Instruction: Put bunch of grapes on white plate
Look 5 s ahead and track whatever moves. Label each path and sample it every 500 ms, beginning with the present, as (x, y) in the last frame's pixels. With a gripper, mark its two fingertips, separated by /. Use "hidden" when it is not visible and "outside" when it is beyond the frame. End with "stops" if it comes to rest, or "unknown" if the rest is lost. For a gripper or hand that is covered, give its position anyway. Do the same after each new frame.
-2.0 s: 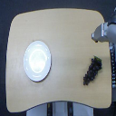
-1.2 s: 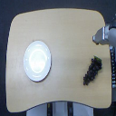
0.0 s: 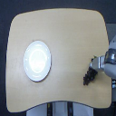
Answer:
bunch of dark grapes: (93, 70) (93, 70) (93, 70) (92, 70) (90, 70) (89, 70) (89, 69) (89, 69) (90, 69) (88, 64) (82, 60)
robot gripper: (94, 69)/(107, 70) (88, 72)/(101, 72) (87, 69)/(100, 70) (88, 68)/(98, 69) (86, 68)/(95, 68) (86, 67)/(93, 68) (86, 66)/(93, 67) (86, 66)/(93, 66) (87, 65)/(94, 66) (84, 62)/(91, 62) (78, 57)/(85, 58)

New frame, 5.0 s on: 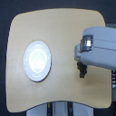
bunch of dark grapes: (82, 60) (67, 59) (50, 62) (38, 64) (34, 65) (35, 59) (37, 57) (38, 57) (38, 58) stops
robot gripper: (78, 57)/(85, 58) (63, 57)/(71, 57) (46, 59)/(54, 59) (34, 61)/(42, 60) (30, 62)/(37, 61) (31, 56)/(39, 55) (33, 54)/(41, 53) (33, 54)/(42, 54) (31, 55)/(43, 55) (30, 56)/(44, 55) (31, 50)/(46, 50)

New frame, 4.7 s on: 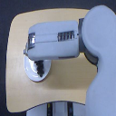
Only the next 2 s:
robot gripper: (30, 56)/(44, 55) (32, 46)/(48, 47) (34, 36)/(52, 38) (54, 34)/(72, 35) (78, 31)/(97, 32)

